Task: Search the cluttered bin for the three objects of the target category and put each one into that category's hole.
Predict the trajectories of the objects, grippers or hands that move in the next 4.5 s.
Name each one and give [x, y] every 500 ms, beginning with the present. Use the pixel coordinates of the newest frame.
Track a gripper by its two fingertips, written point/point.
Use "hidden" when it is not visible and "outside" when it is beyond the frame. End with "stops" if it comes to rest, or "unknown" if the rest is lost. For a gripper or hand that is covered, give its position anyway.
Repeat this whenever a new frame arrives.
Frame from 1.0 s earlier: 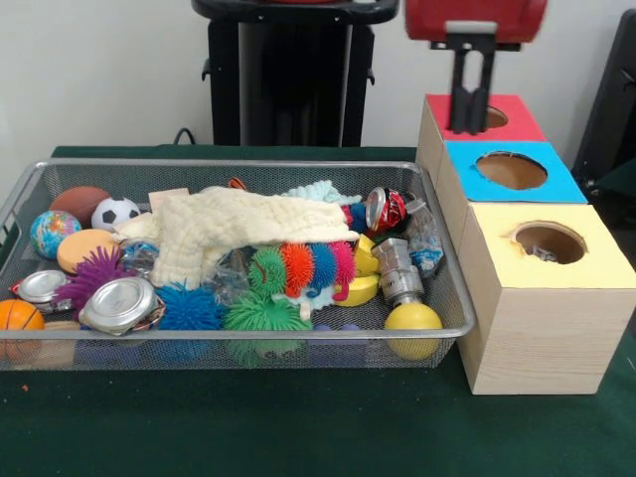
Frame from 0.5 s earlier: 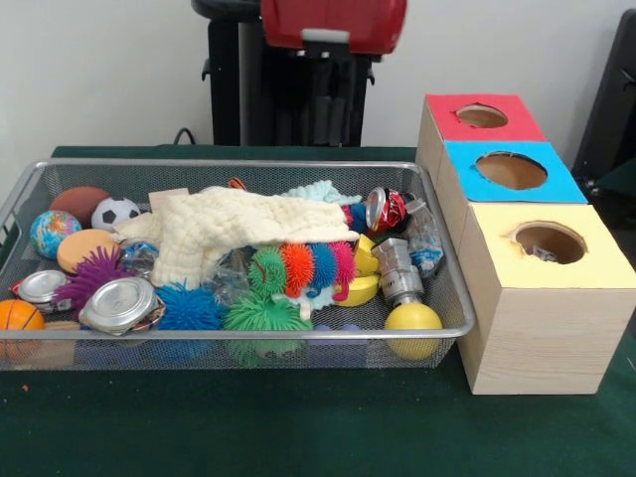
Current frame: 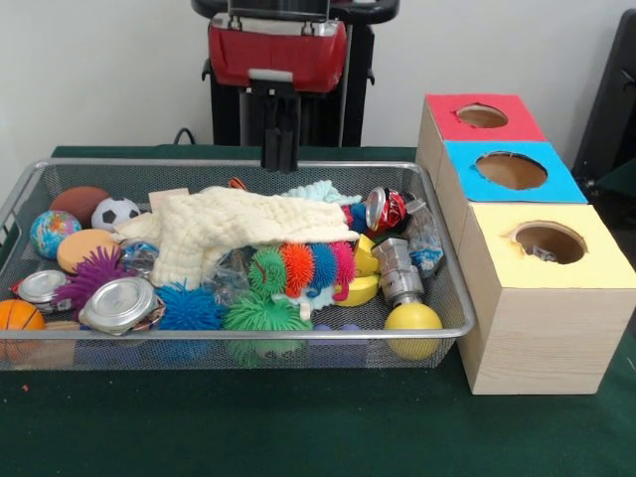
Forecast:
cream cloth: [225, 227] [225, 227] [225, 227] [225, 227] [227, 227] [239, 216] [241, 213] [241, 215] [241, 216] [240, 220]
multicolored spiky caterpillar toy: [302, 268] [302, 268] [302, 268] [302, 268] [303, 268] [310, 272] [337, 301] [342, 314] stops
gripper: [272, 170]/[272, 170] [324, 186]/[278, 184] [314, 194]/[268, 193] [247, 215]/[204, 212] [238, 245]/[200, 241] [270, 224]/[235, 220] [283, 193]/[247, 187] [288, 165]/[250, 157] [273, 187]/[236, 179] [278, 236]/[244, 229]

